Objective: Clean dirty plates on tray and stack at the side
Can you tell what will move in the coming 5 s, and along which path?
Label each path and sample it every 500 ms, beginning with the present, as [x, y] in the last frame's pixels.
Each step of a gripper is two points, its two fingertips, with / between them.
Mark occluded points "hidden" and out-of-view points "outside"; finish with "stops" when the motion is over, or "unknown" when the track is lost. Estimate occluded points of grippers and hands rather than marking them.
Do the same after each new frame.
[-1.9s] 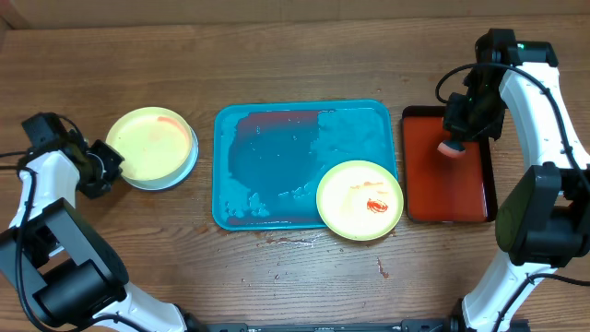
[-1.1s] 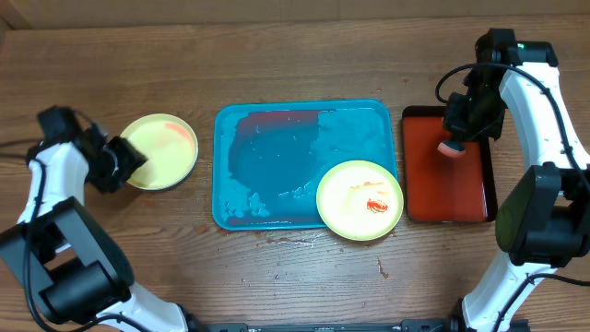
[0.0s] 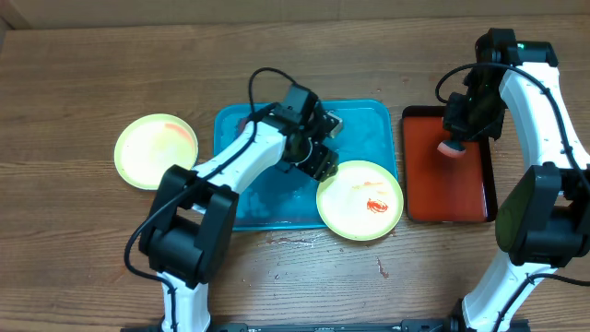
yellow plate: [360, 200] [360, 200] [360, 204] [308, 152] [311, 149] [313, 150] [313, 151] [313, 152] [309, 144] [305, 140] [300, 140]
pink and green sponge: [453, 141] [453, 141] [453, 141] [419, 113] [327, 113] [333, 135] [313, 149] [298, 164] [323, 151] [325, 137] [317, 140]
robot's left gripper: [313, 159]/[335, 171] [328, 163]/[344, 175] [337, 175]/[337, 175] [272, 150]/[273, 150] [273, 150]/[274, 150] [277, 149]/[277, 149] [277, 150]/[277, 150] [275, 148]/[275, 148] [268, 145]/[269, 145] stops
robot's right gripper: [453, 139]/[454, 140] [453, 139]/[454, 140] [453, 139]/[454, 140] [417, 114]/[417, 114] [327, 115]/[327, 115] [337, 132]/[337, 132] [329, 139]/[329, 139] [296, 168]/[296, 168] [344, 149]/[344, 149] [324, 138]/[324, 138] [312, 135]/[312, 135]

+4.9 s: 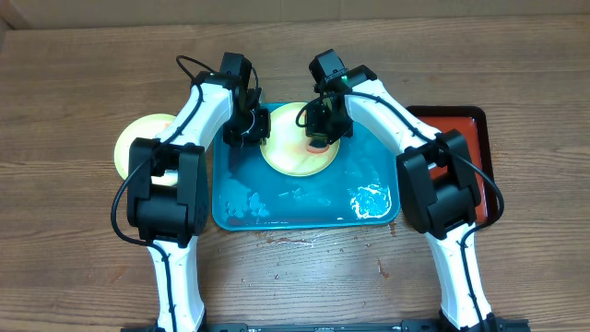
pink and green sponge: [318, 137] [313, 149] [309, 161] [307, 142] [303, 140] [301, 157] [308, 143] [307, 145] [314, 153] [324, 142] [302, 150]
robot's right gripper: [317, 137]/[317, 137] [290, 143]/[290, 143] [316, 161]/[316, 161] [329, 129]/[329, 129] [287, 147]/[287, 147] [316, 159]/[316, 159] [329, 133]/[329, 133] [296, 146]/[296, 146] [321, 158]/[321, 158] [335, 129]/[335, 129] [299, 153]/[299, 153]

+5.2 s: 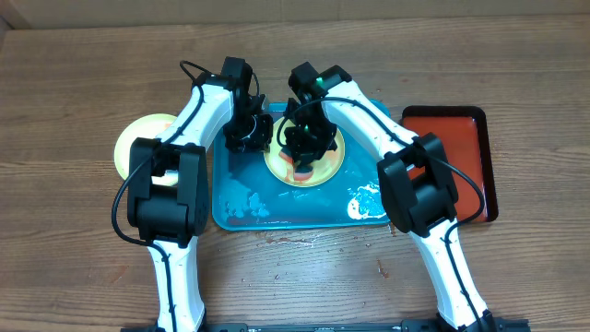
yellow plate: [304, 149] [293, 148] [281, 143] [281, 123] [280, 103] [279, 98] [278, 98] [283, 102] [287, 104] [280, 104] [257, 102]
pink and green sponge: [299, 164] [347, 105] [422, 89] [428, 89] [433, 89] [433, 89] [434, 89] [449, 118] [439, 158] [437, 165] [437, 164]
robot's left gripper: [268, 151]/[268, 151] [256, 148]/[256, 148] [247, 134]/[247, 134] [255, 120]/[255, 120] [262, 100]/[262, 100] [263, 96]/[263, 96] [263, 96]/[263, 96] [266, 99]/[266, 99] [267, 100]/[267, 100] [273, 102]/[273, 102] [220, 103]/[221, 103]
robot's right gripper: [299, 166]/[299, 166] [345, 110]/[345, 110] [420, 94]/[420, 94] [431, 94]/[431, 94] [433, 94]/[433, 94] [434, 94]/[434, 94] [434, 95]/[434, 95] [448, 119]/[448, 119] [439, 163]/[442, 164] [420, 154]/[459, 163] [418, 118]/[461, 131]

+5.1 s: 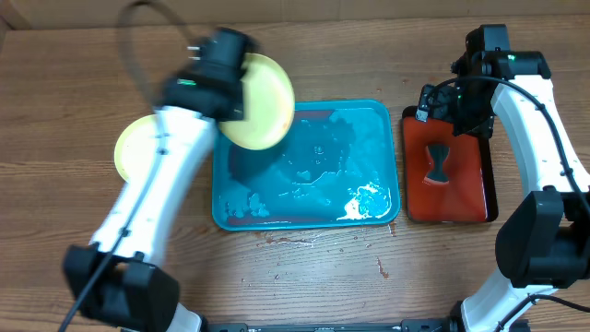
yellow plate: [254, 101] [173, 117] [153, 146] [154, 150] stops
robot's left gripper: [208, 103]/[208, 103] [115, 135]/[115, 135] [128, 173]/[128, 173] [114, 188]/[135, 163] [126, 146]/[160, 121] [137, 116]/[185, 104] stops
robot's right gripper: [418, 118]/[461, 131] [417, 116]/[461, 129] [417, 116]/[461, 129] [417, 116]/[461, 129] [422, 114]/[467, 127] [463, 146]/[521, 161] [475, 171]/[537, 185] [478, 116]/[539, 124] [444, 168]/[497, 166] [432, 184]/[481, 182] [428, 187]/[477, 184]

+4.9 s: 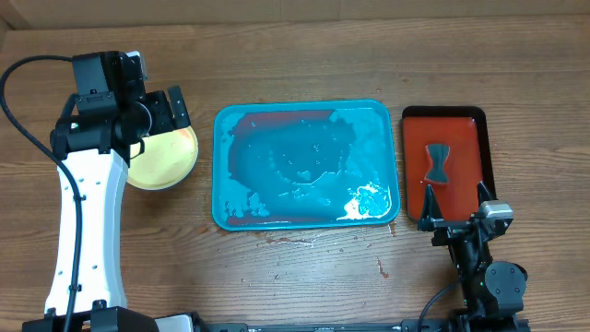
robot's left gripper: [134, 117]/[182, 105] [134, 117]/[182, 105] [134, 117]/[182, 105] [133, 134]/[185, 126] [157, 175]/[211, 179] [159, 192]/[211, 195] stops

